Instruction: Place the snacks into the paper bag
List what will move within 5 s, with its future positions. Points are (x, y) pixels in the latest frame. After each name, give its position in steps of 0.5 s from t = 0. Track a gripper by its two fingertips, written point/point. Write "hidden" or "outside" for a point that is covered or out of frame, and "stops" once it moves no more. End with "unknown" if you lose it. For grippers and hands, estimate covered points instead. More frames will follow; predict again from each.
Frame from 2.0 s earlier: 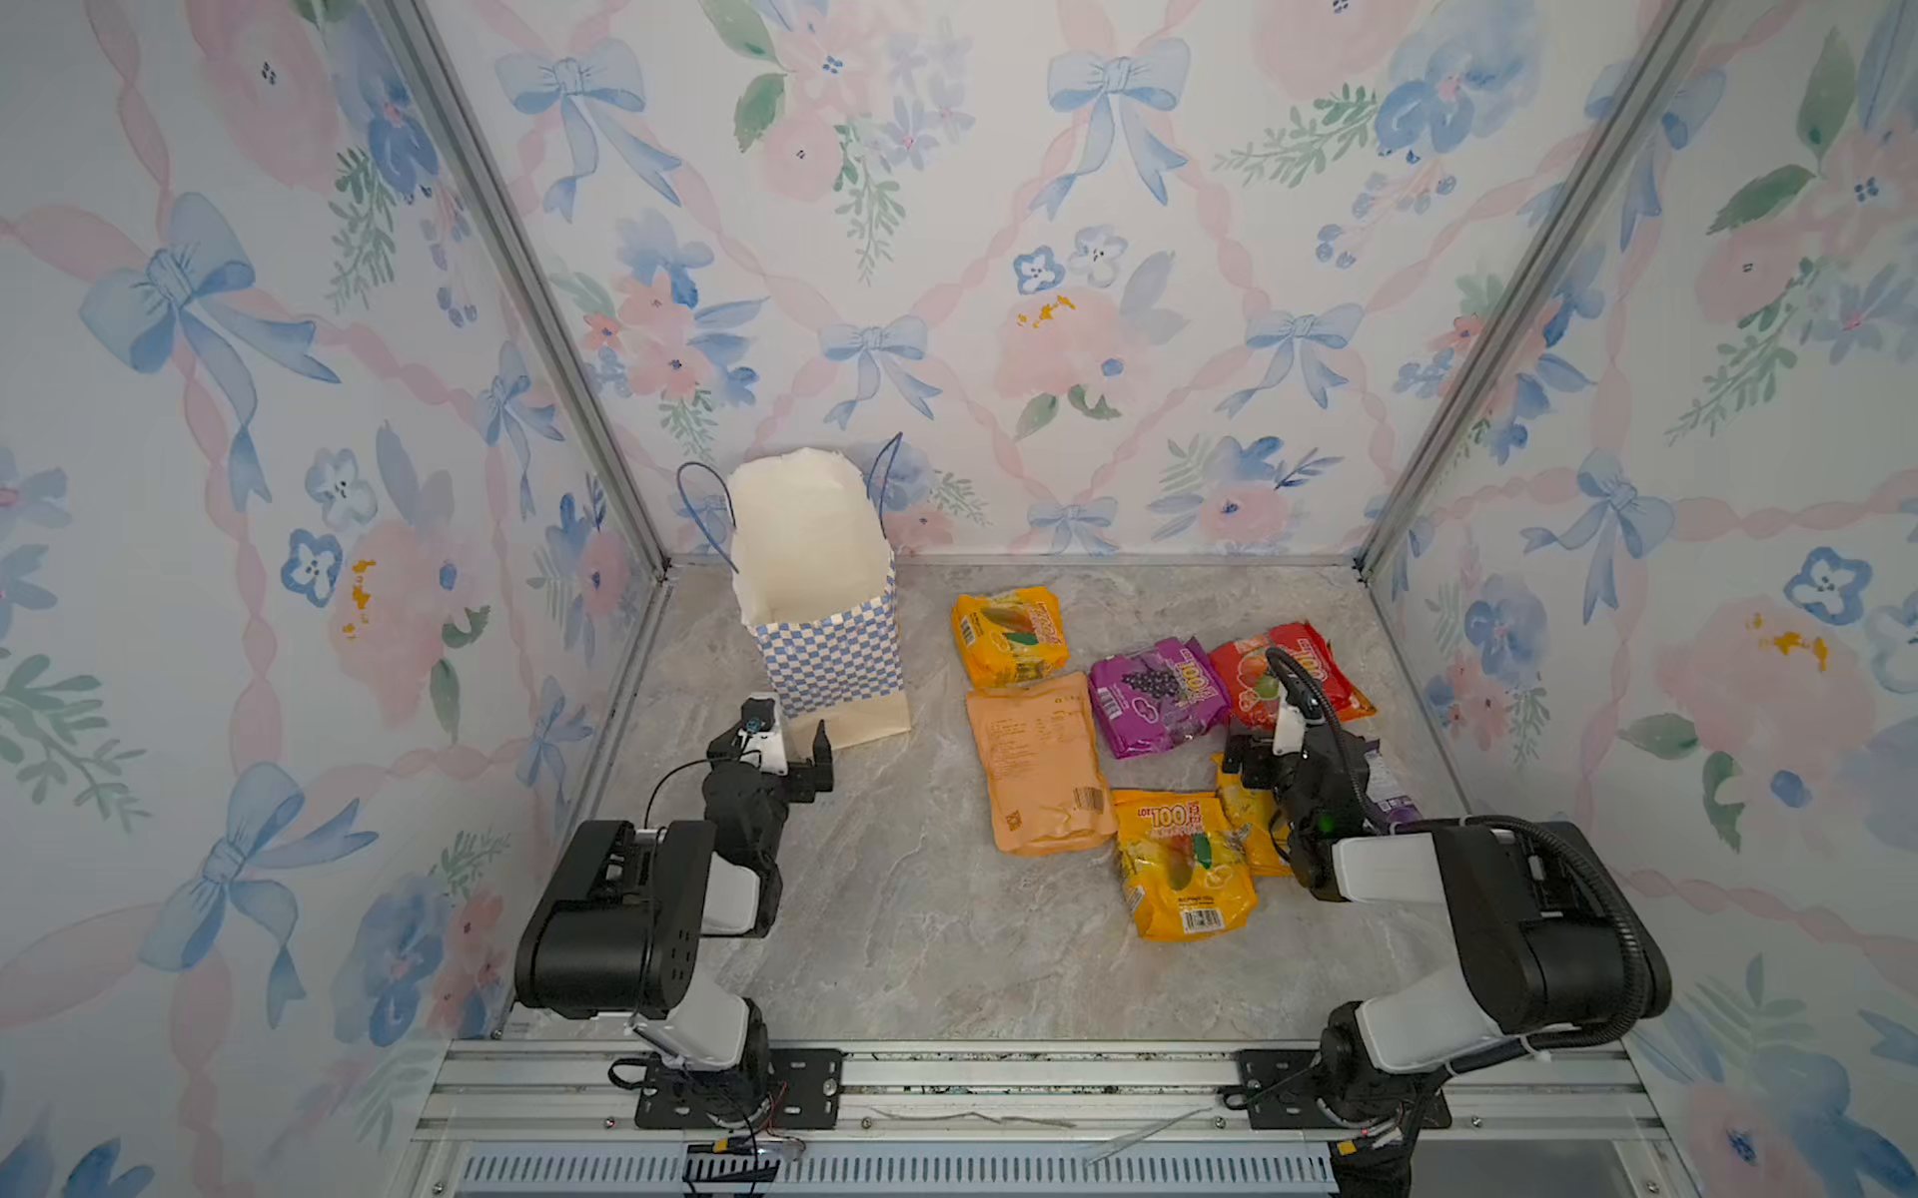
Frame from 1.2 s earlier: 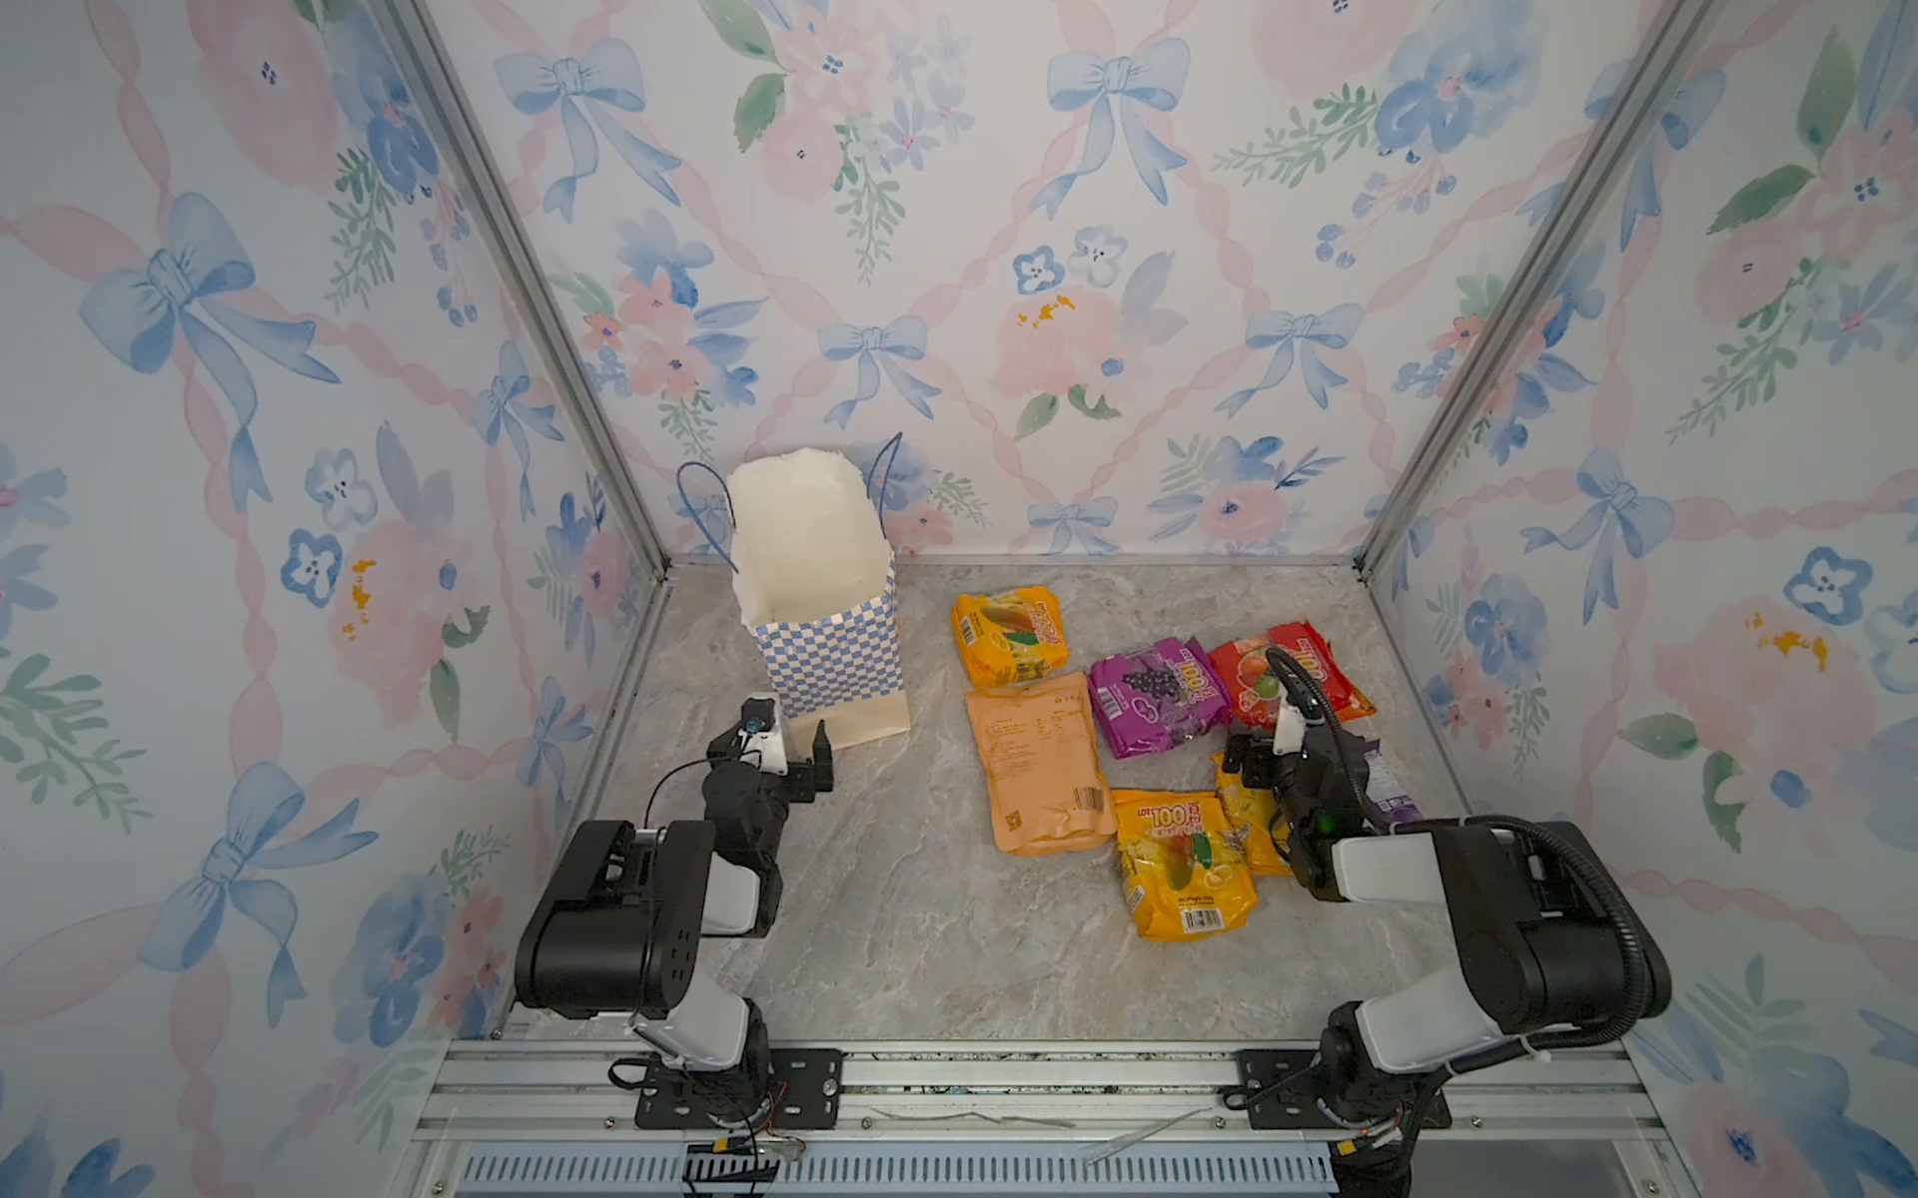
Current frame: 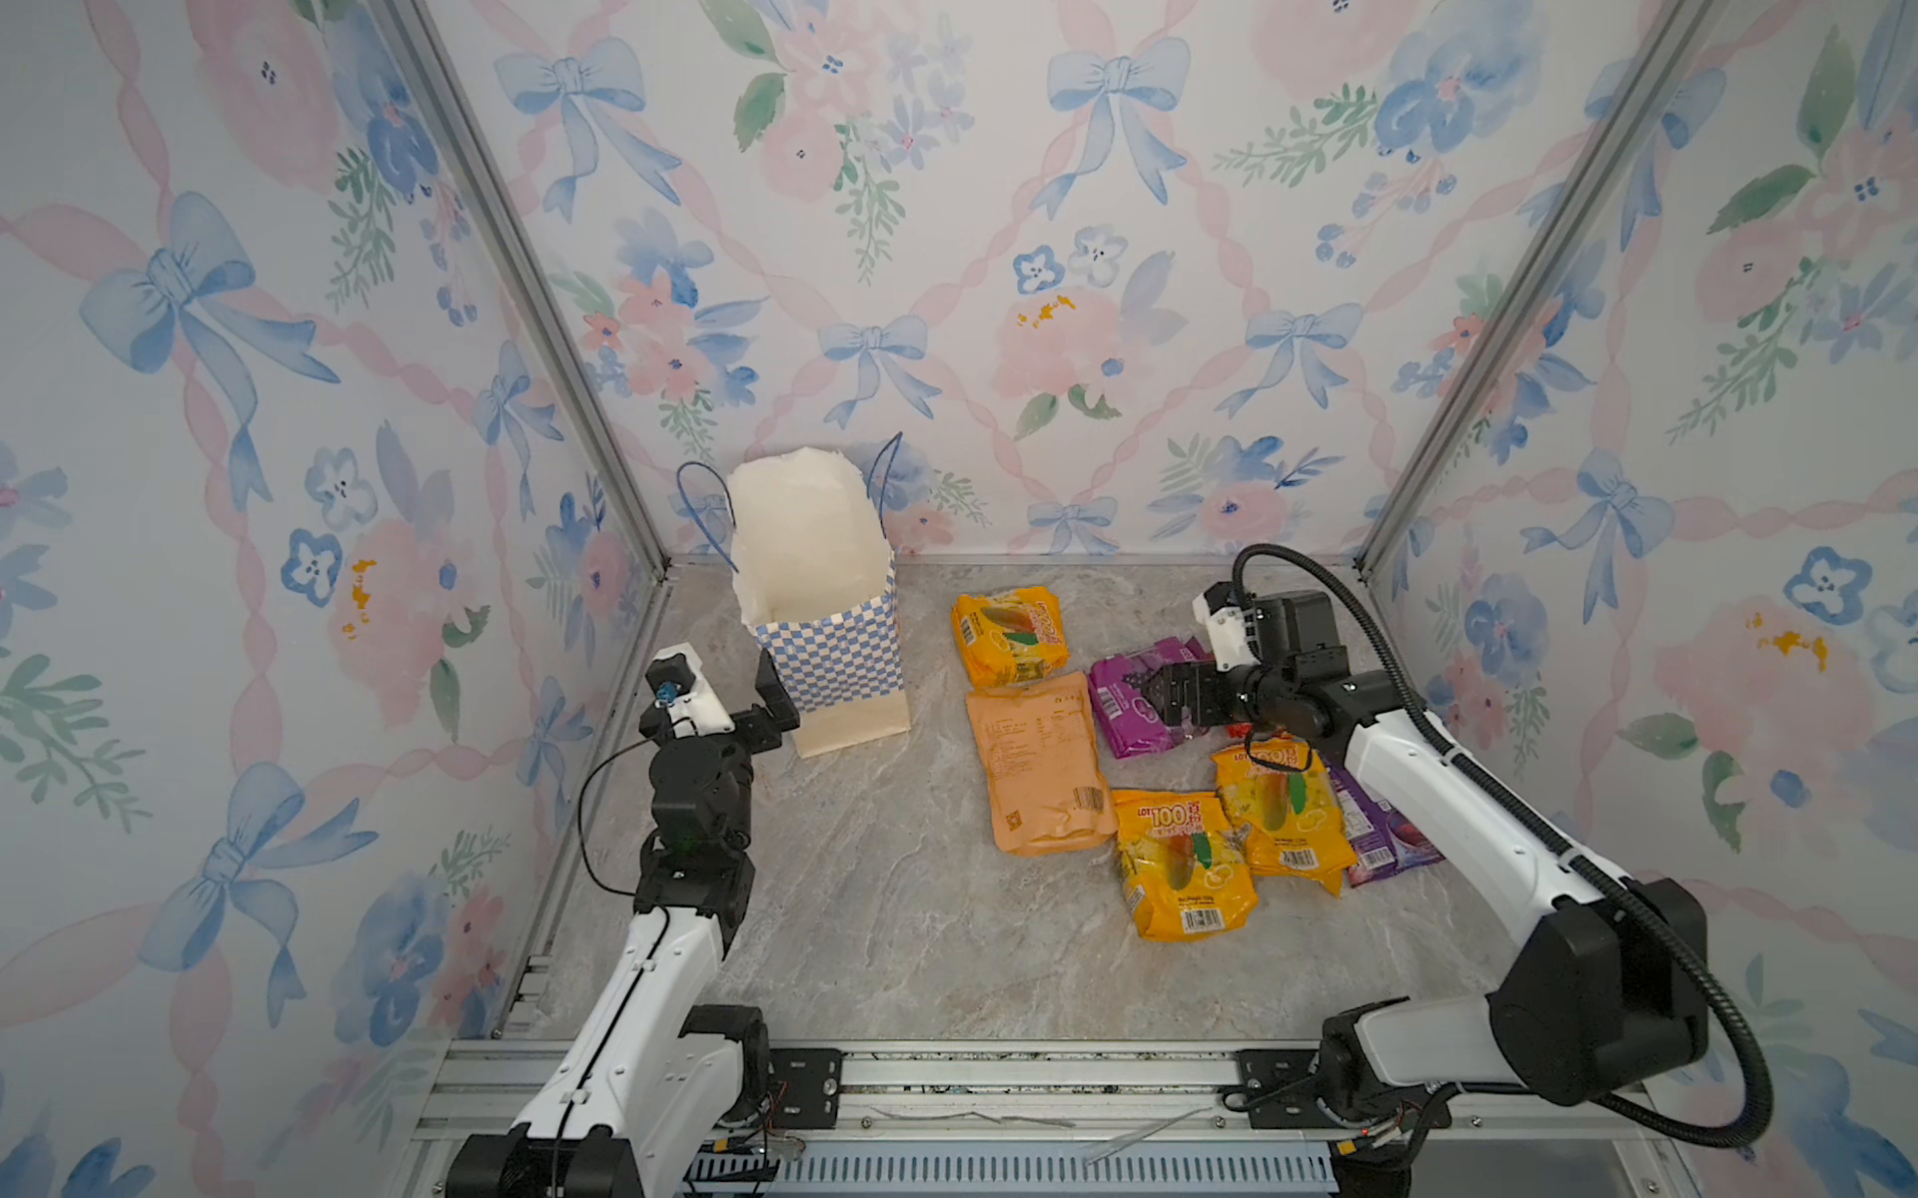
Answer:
robot's left gripper: (683, 676)/(766, 655) (684, 622)/(762, 590) (674, 605)/(751, 568) (699, 600)/(769, 564) (704, 597)/(772, 561) (709, 598)/(767, 568) (717, 596)/(761, 573) (737, 603)/(764, 588) (736, 599)/(758, 588) (742, 595)/(750, 591) (752, 590)/(754, 589)
robot's right gripper: (1142, 691)/(1204, 685) (1093, 776)/(1151, 771) (1072, 789)/(1129, 791) (1061, 755)/(1116, 757) stops

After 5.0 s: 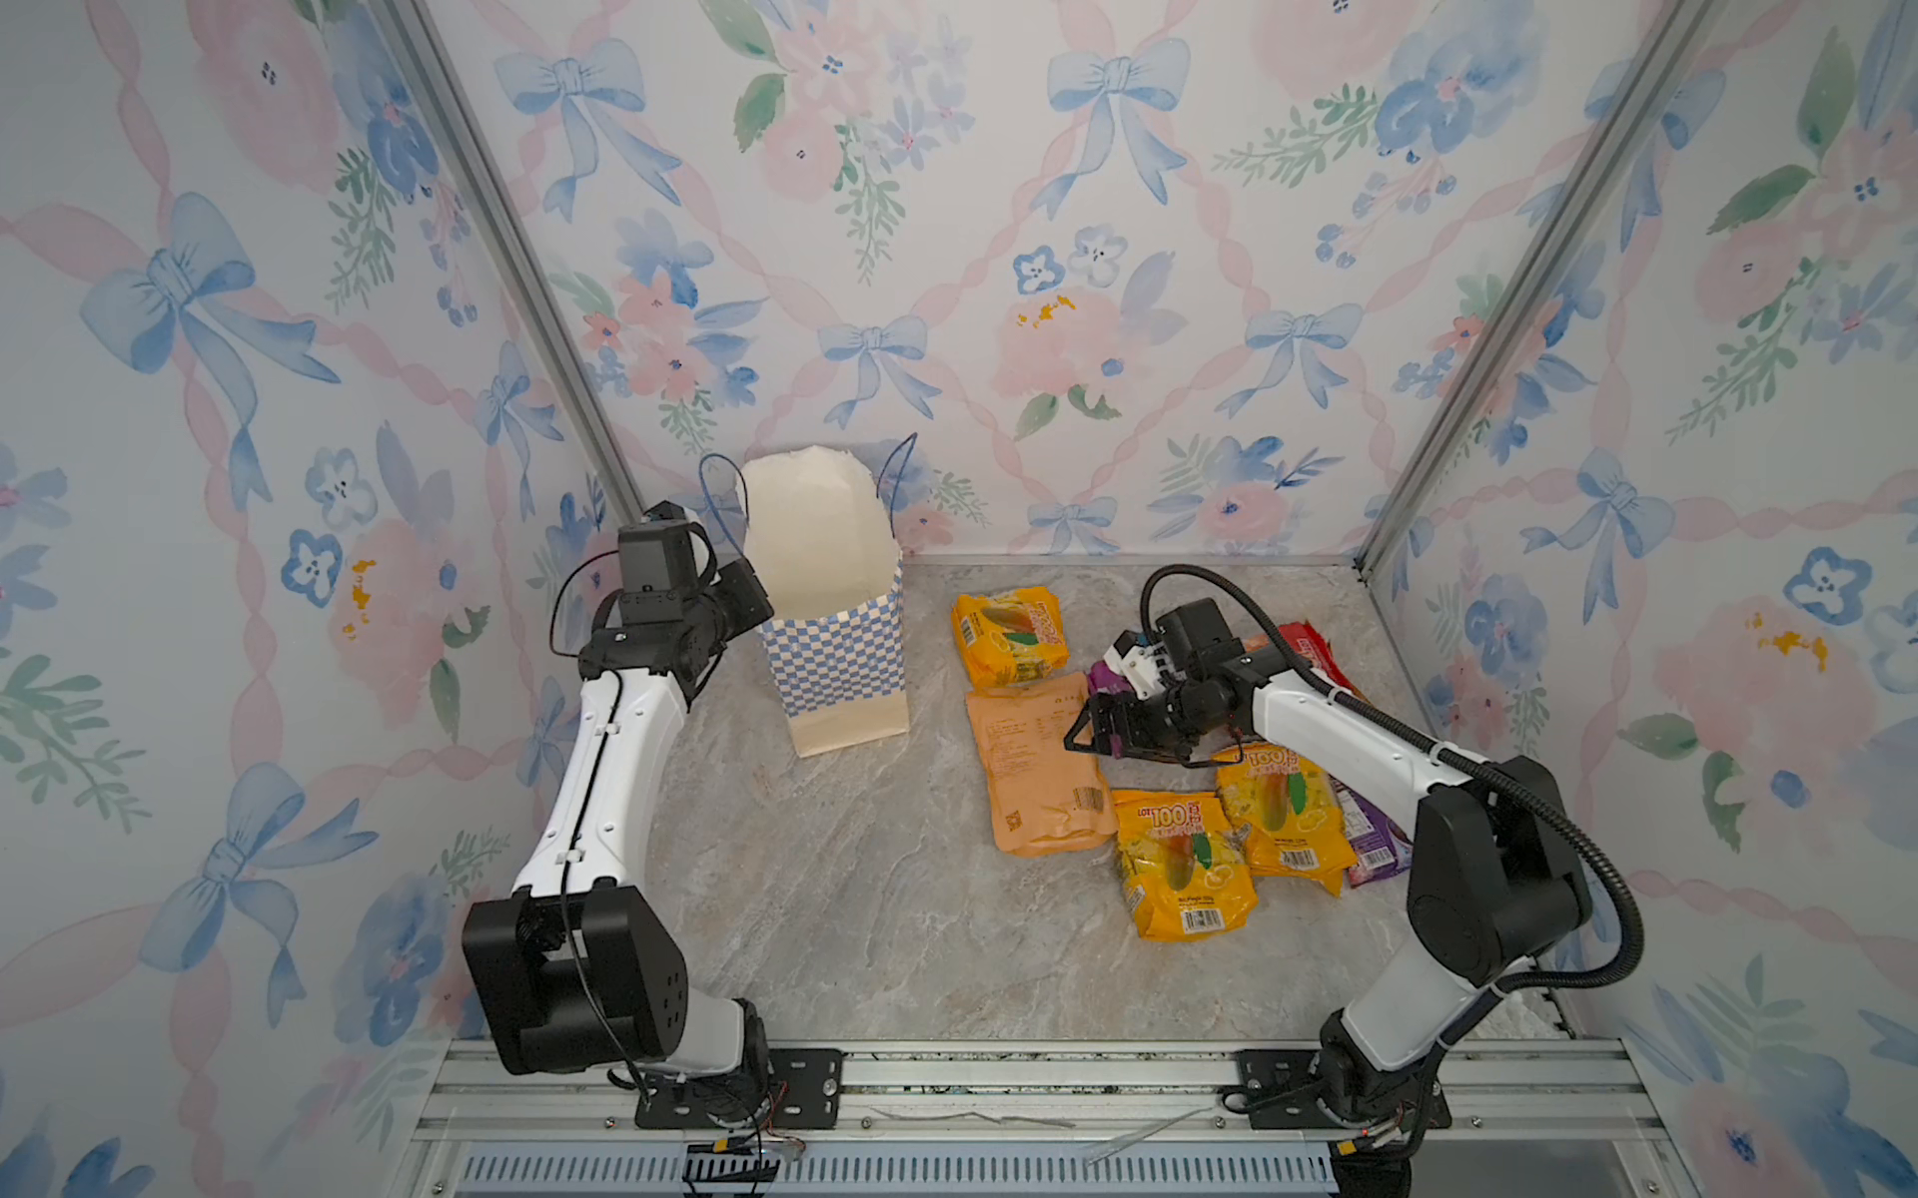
blue checkered paper bag: (827, 602) (838, 612) (849, 621) (862, 638) (857, 651) stops
large pale orange snack pouch: (1040, 764) (1040, 764) (1040, 764) (1037, 765) (1022, 770) (1013, 762) (1028, 726) (1043, 689) (1070, 572) (1013, 519) (931, 488)
robot's left gripper: (752, 590)/(754, 589) (765, 591)/(767, 590) (776, 601)/(778, 601) (788, 624)/(790, 624) (780, 639)/(782, 638) (780, 643)/(781, 642) (780, 643)/(781, 642) (769, 651)/(792, 636) stops
robot's right gripper: (1067, 745)/(1120, 752) (1061, 764)/(1114, 774) (1056, 766)/(1109, 776) (1048, 763)/(1097, 777) (1027, 770)/(1058, 778) (1037, 778)/(1038, 779) (1046, 760)/(1047, 760) (1075, 695)/(1077, 695) (1114, 591)/(1116, 591) (1040, 555)/(1041, 555) (969, 527)/(971, 526)

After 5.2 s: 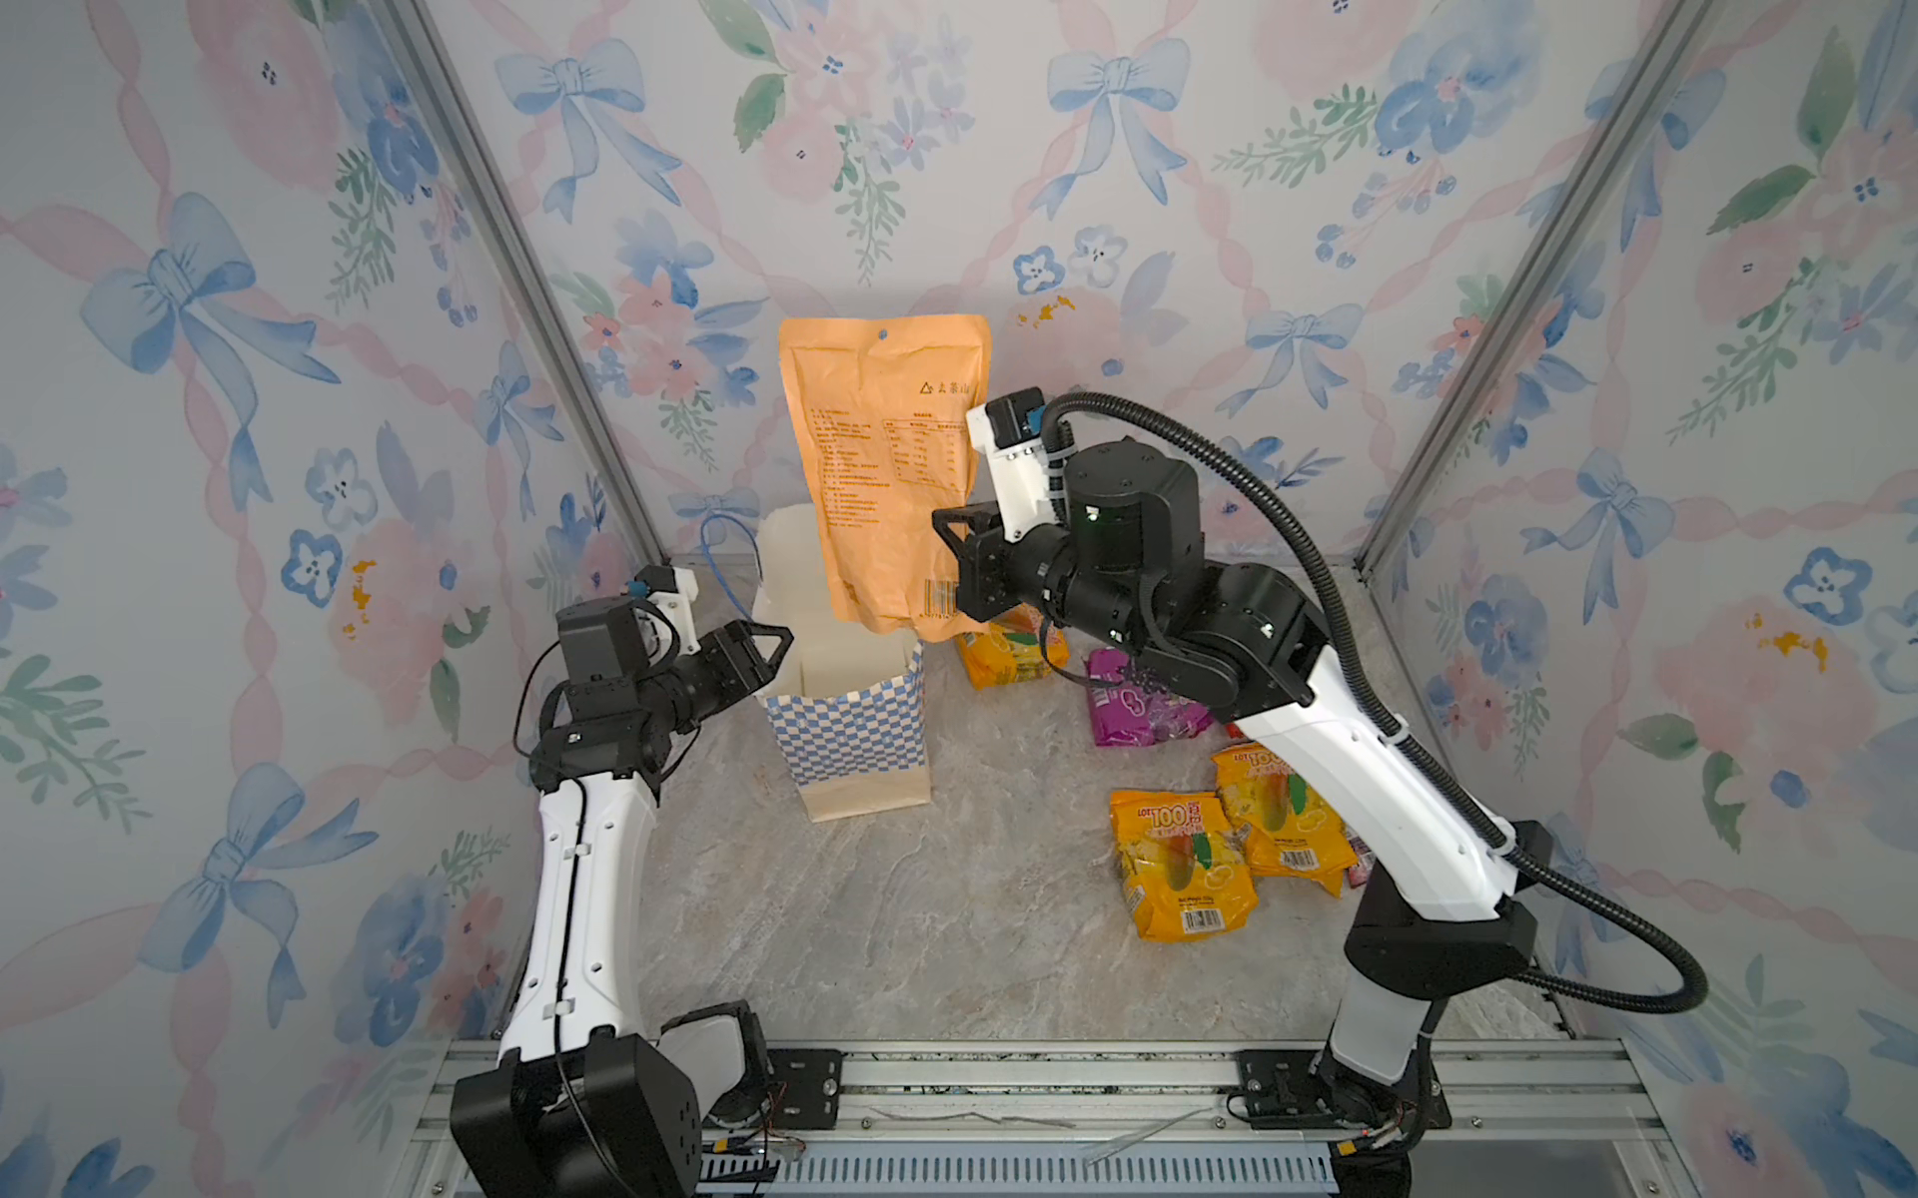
large pale orange snack pouch: (893, 473) (842, 489) (821, 479) (803, 509) (809, 515) (818, 561) (846, 662) (851, 660) (858, 656) (864, 656) (877, 658)
robot's left gripper: (757, 655)/(789, 634) (757, 657)/(790, 637) (758, 658)/(791, 638) (759, 658)/(793, 638) (758, 659)/(793, 637) (758, 659)/(793, 637) (759, 659)/(793, 638) (764, 656)/(782, 644) (774, 652)/(775, 651) (792, 654)/(794, 653) (820, 651)/(821, 650)
robot's right gripper: (934, 519)/(936, 519) (889, 527)/(891, 526) (859, 526)/(861, 526) (842, 552)/(844, 551) (850, 548)/(855, 546) (832, 560)/(861, 550) (817, 568)/(873, 547) (908, 521)/(977, 500) (1010, 540)/(1081, 523) (1095, 528)/(1167, 523) (1205, 533)/(1269, 548)

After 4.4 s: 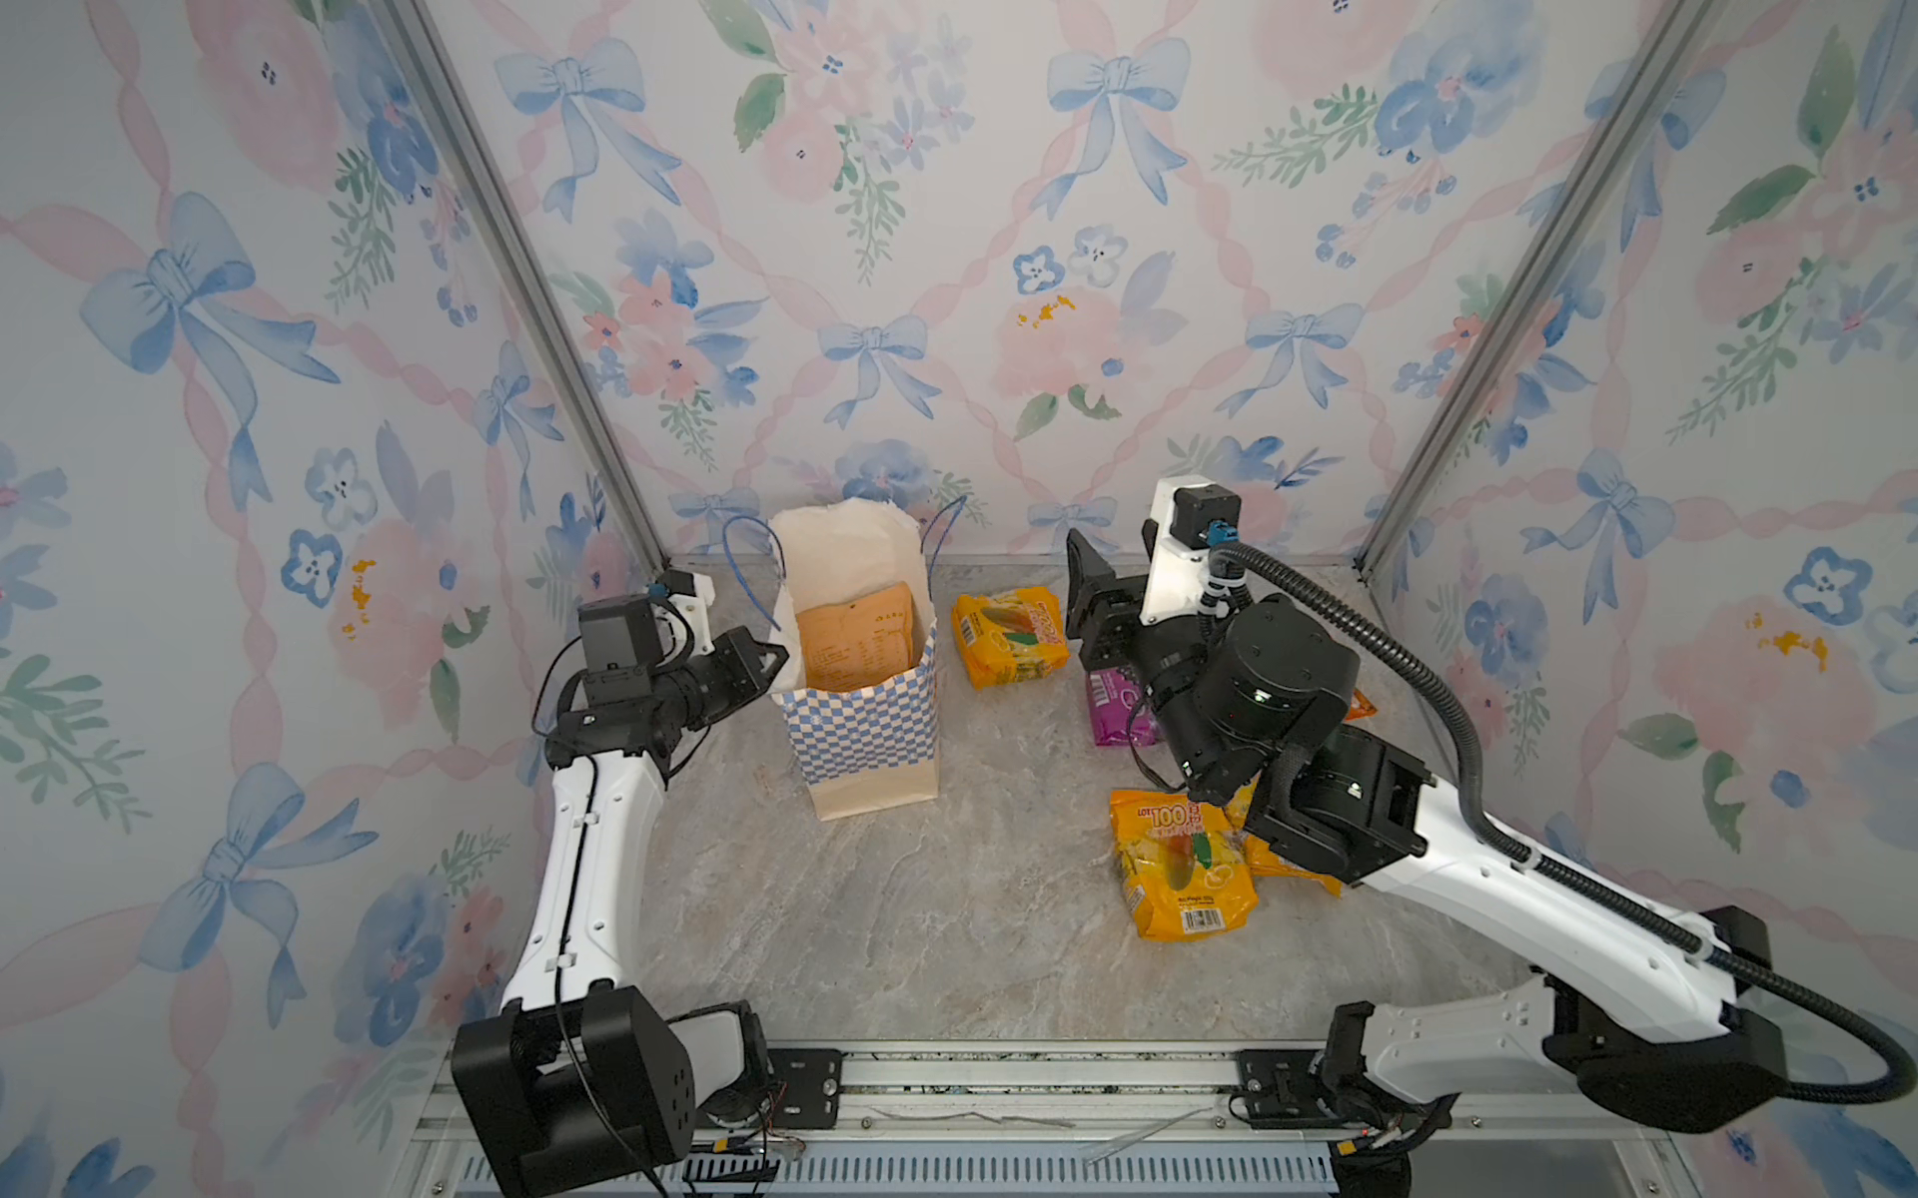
blue checkered paper bag: (857, 659) (872, 657) (886, 656) (911, 674) stops
large pale orange snack pouch: (860, 656) (873, 657) (886, 659) (911, 680) stops
robot's left gripper: (784, 654)/(785, 653) (814, 651)/(815, 650) (825, 655)/(827, 654) (839, 668)/(841, 667) (838, 671)/(845, 667) (810, 675)/(856, 653) (804, 667)/(848, 646) (794, 660)/(835, 637) (796, 664)/(837, 640) stops
robot's right gripper: (1073, 533)/(1144, 524) (1199, 527)/(1263, 540) (1201, 549)/(1264, 565) (1198, 569)/(1263, 589) (1163, 599)/(1236, 629) (1172, 634)/(1235, 675) (1199, 691)/(1261, 732) (1176, 697)/(1232, 733) stops

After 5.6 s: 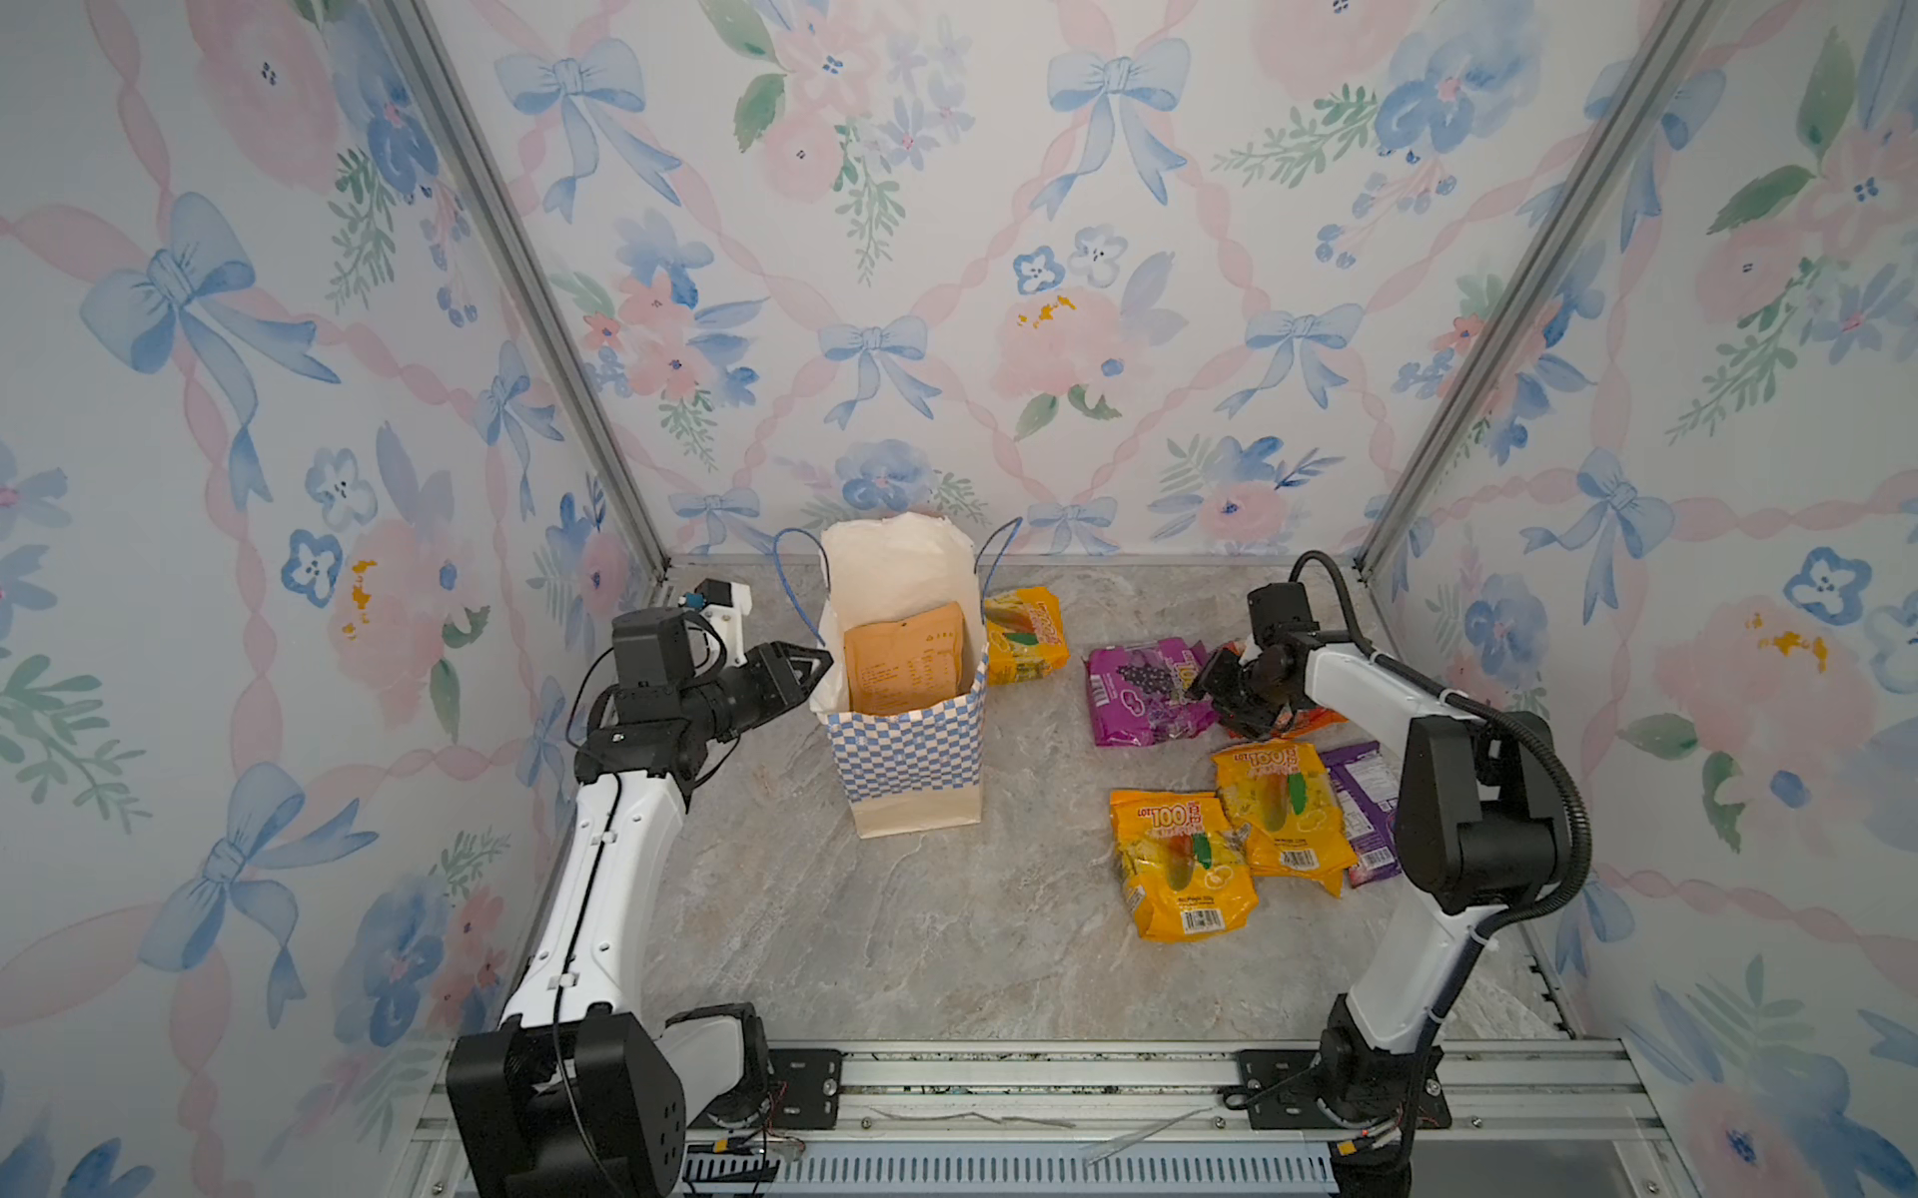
magenta grape snack pack: (1151, 692) (1170, 668) (1189, 644) (1208, 620) (1160, 557) (1081, 524) (990, 521) (927, 534) (898, 555) (907, 574) (908, 600)
robot's right gripper: (1189, 694)/(1221, 720) (1193, 702)/(1194, 703) (1198, 676)/(1199, 677) (1231, 592)/(1232, 593) (1205, 519)/(1206, 519) (1105, 485)/(1107, 485) (983, 496)/(985, 496) (920, 518)/(922, 517) (920, 511)/(922, 510) (926, 531)/(928, 530) (913, 558)/(915, 557)

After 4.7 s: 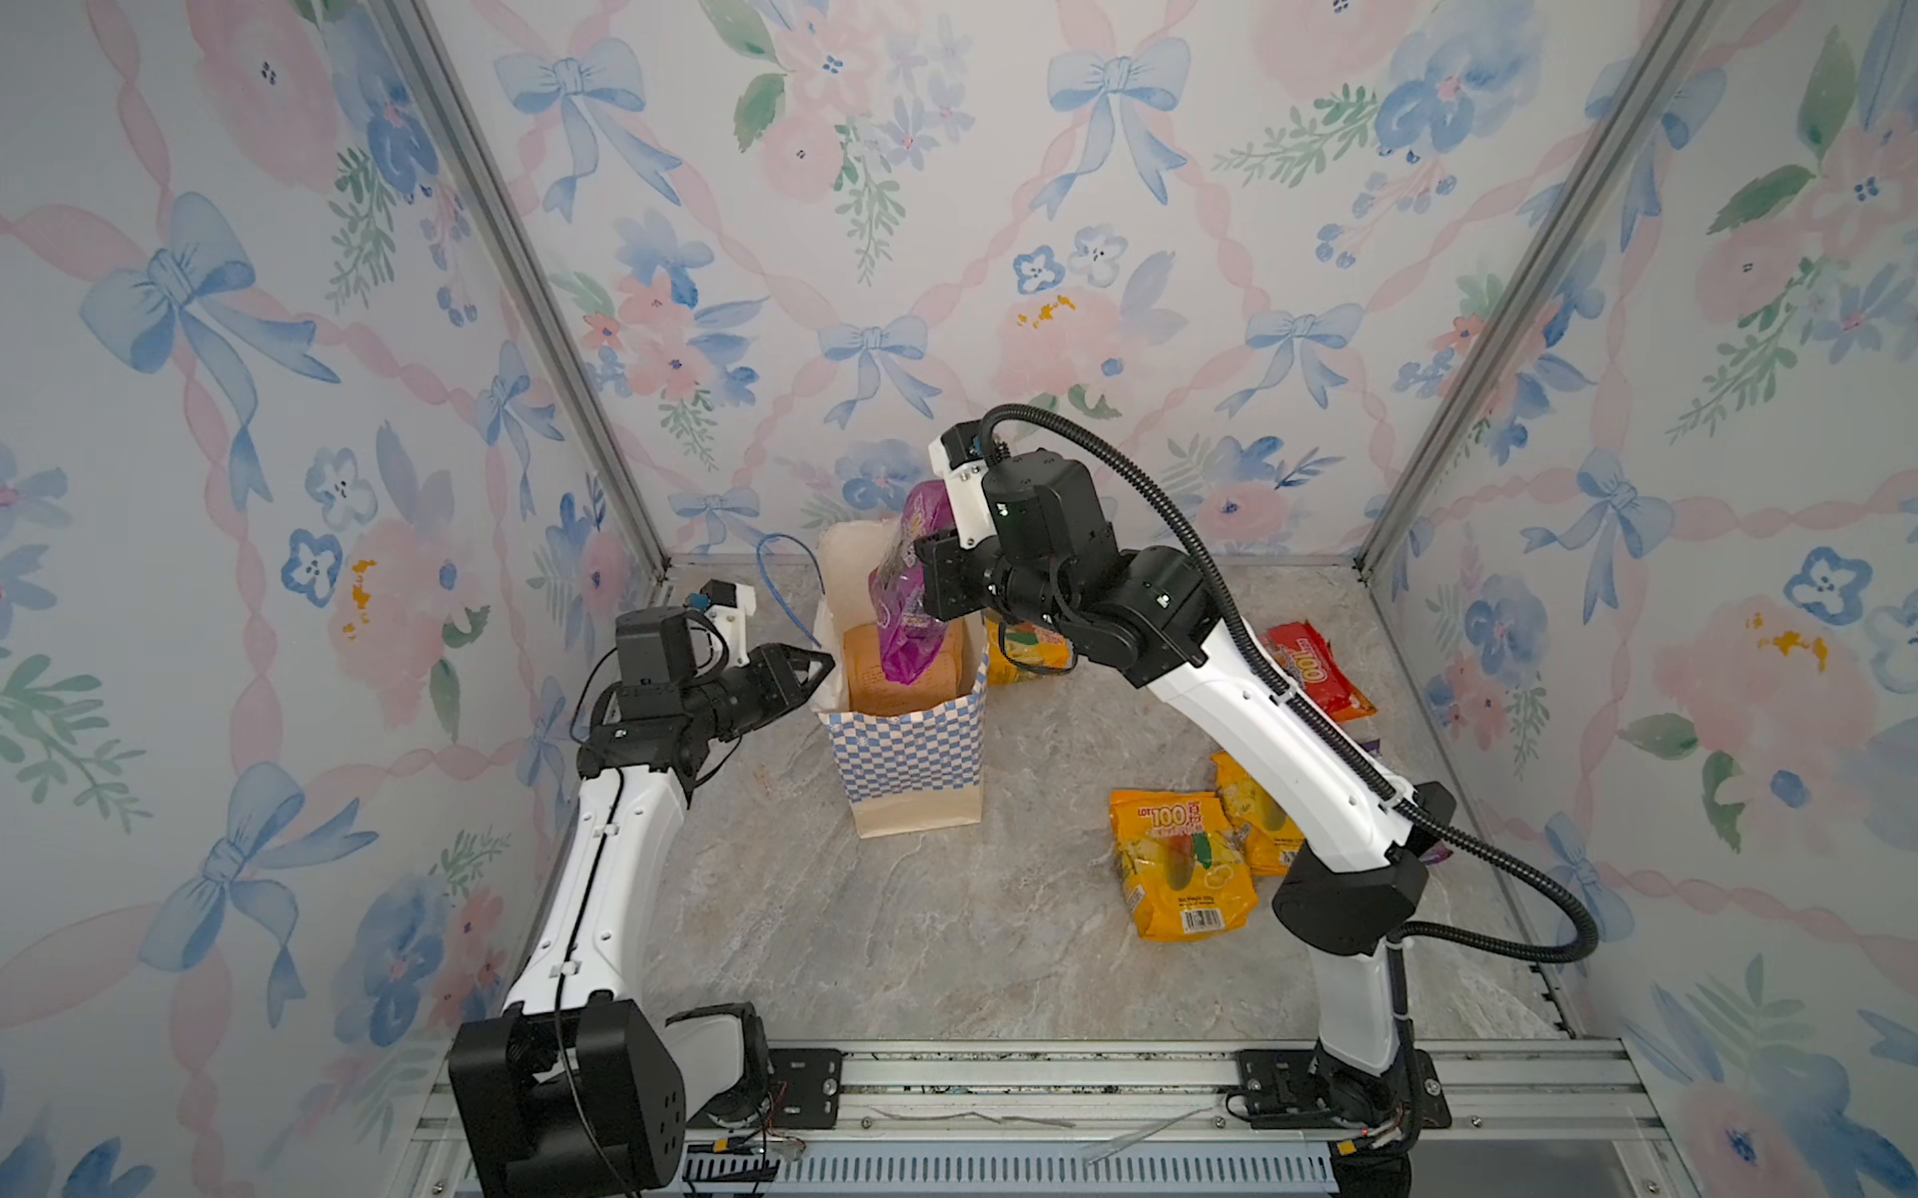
magenta grape snack pack: (911, 581) (906, 613) (866, 683) stops
robot's right gripper: (917, 545)/(919, 544) (904, 577)/(906, 576) (865, 574)/(918, 562) (944, 517)/(1010, 501) (1108, 504)/(1169, 518) (1088, 566)/(1140, 593) (1064, 601)/(1103, 639) (1051, 616)/(1079, 648) (1044, 620)/(1072, 651) (1040, 622)/(1061, 647) (1045, 639)/(1047, 641)

